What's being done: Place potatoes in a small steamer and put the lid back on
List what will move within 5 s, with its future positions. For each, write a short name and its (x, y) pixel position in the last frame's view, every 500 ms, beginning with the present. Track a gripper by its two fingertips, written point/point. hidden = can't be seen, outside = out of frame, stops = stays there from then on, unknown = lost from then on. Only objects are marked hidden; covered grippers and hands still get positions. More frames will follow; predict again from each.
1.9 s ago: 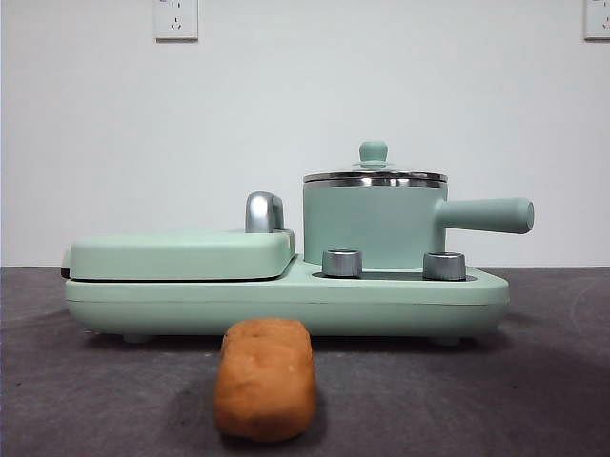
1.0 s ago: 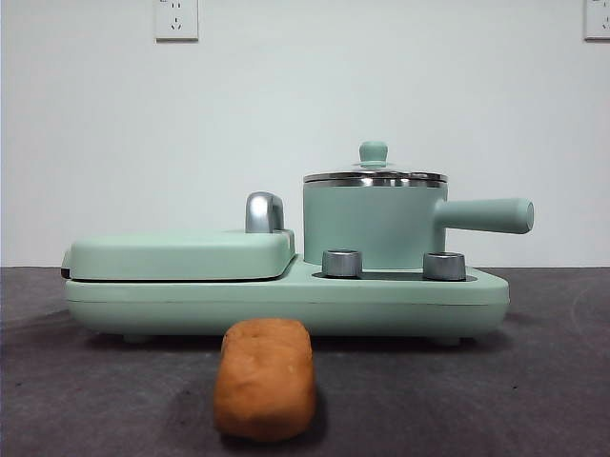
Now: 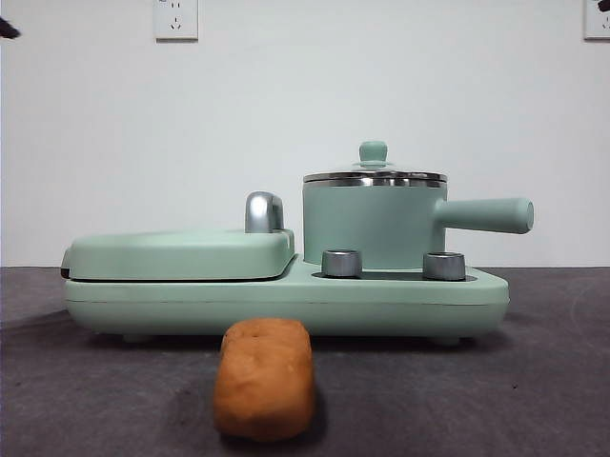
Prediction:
glass lid with green knob: (375, 168) (375, 168) (375, 168) (375, 168) (375, 168) (375, 168) (376, 160) (376, 131) (305, 97) (220, 51) (192, 59)
left gripper: (20, 34)/(62, 0) (131, 31)/(184, 0) (254, 36)/(317, 3) (312, 94)/(379, 68) (340, 137)/(404, 124) (349, 165)/(402, 161) (362, 152)/(391, 150) (361, 119)/(391, 117) (292, 81)/(321, 79) (210, 34)/(238, 32) (181, 41)/(210, 41)
right gripper: (599, 9)/(608, 81) (602, 15)/(608, 88) (603, 15)/(608, 88) (603, 15)/(608, 88) (603, 15)/(608, 88) (604, 15)/(608, 88) (604, 15)/(608, 88) outside (389, 30)/(488, 100) (253, 180)/(374, 229) (182, 288)/(323, 321)

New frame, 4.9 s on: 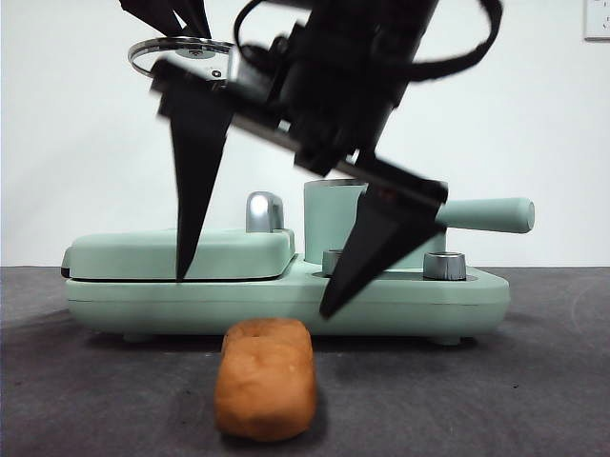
glass lid with green knob: (192, 59) (192, 59) (188, 59) (179, 62) (178, 64) (177, 66) (180, 68) (200, 67) (245, 71) (308, 97) (364, 144)
orange-brown potato: (265, 380) (264, 380) (275, 310) (324, 133) (365, 127) (379, 182) hidden hidden hidden hidden hidden
left gripper: (181, 41)/(210, 41) (181, 41)/(209, 41) (177, 41)/(206, 41) (168, 42)/(197, 43) (166, 43)/(195, 44) (166, 44)/(195, 45) (169, 46)/(197, 47) (189, 44)/(217, 44) (232, 46)/(261, 45) (295, 72)/(324, 70) (352, 127)/(381, 126)
right gripper: (179, 281)/(324, 317) (201, 341)/(317, 350) (229, 311)/(317, 306) (289, 134)/(352, 136) (341, 127)/(388, 126) (360, 182)/(394, 180) (350, 186)/(399, 188) (362, 102)/(423, 115) (384, 5)/(450, 28) outside outside

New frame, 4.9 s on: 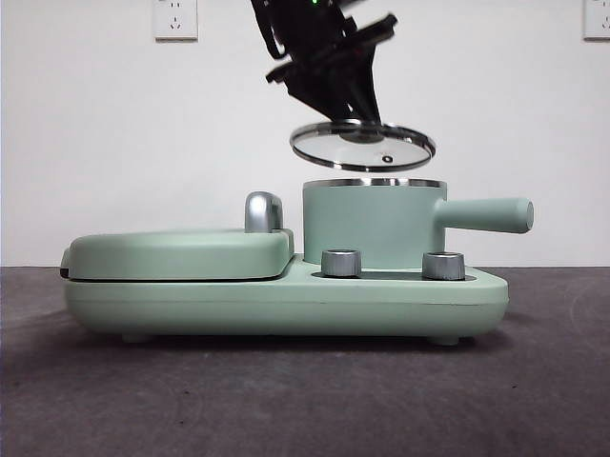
glass lid with green knob: (363, 143) (370, 155) (376, 164) stops
left gripper: (352, 125)/(380, 125) (358, 140)/(387, 139) (362, 153)/(391, 150) (363, 159)/(392, 156) (361, 161)/(389, 159) (344, 138)/(385, 128) outside outside outside outside outside

